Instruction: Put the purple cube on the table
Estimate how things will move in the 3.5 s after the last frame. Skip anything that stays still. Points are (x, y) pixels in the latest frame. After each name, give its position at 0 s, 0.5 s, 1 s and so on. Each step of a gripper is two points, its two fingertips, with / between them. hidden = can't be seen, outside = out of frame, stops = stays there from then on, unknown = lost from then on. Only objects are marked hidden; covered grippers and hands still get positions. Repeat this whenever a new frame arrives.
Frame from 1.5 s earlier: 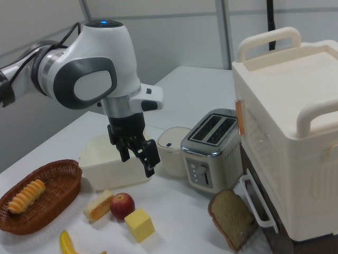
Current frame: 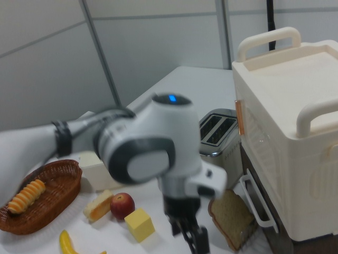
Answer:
gripper: outside/(177, 235) outside outside outside outside/(188, 252) (188, 253)/(174, 239) (168, 215)/(151, 202) (135, 174)/(117, 162)

